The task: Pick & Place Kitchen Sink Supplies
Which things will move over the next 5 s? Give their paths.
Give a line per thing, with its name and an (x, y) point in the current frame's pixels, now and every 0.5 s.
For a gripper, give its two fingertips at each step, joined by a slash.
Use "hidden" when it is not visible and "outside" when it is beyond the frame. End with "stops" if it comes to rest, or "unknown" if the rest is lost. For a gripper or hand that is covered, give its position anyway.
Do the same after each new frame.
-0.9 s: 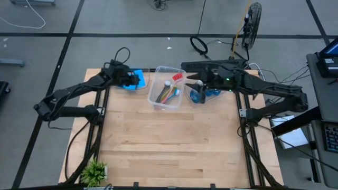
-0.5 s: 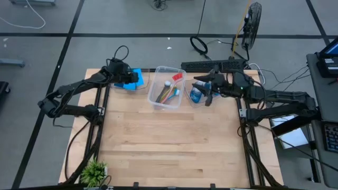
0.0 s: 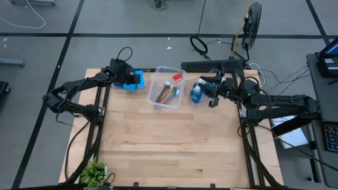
blue sponge: (137, 79) (138, 80) (142, 83) stops
robot's left gripper: (139, 80)/(140, 80) (140, 80)/(141, 80) (137, 78)/(143, 78) (130, 73)/(136, 74) (130, 75)/(133, 78) (122, 81)/(121, 89) (113, 88)/(113, 97) (118, 88)/(118, 98) (121, 91)/(120, 100) (128, 94)/(127, 104) (127, 99)/(126, 110)
robot's right gripper: (199, 82)/(200, 77) (201, 82)/(203, 77) (200, 83)/(202, 78) (199, 84)/(201, 79) (199, 84)/(200, 80) (210, 86)/(211, 81) (215, 92)/(216, 87) (212, 96)/(214, 93) (215, 98)/(216, 94) stops

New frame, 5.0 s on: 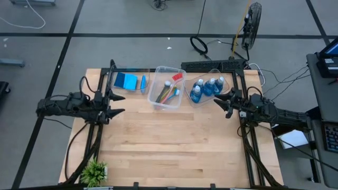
robot's left gripper: (127, 99)/(126, 110) (125, 100)/(124, 111) (130, 104)/(129, 114) (132, 105)/(131, 115) stops

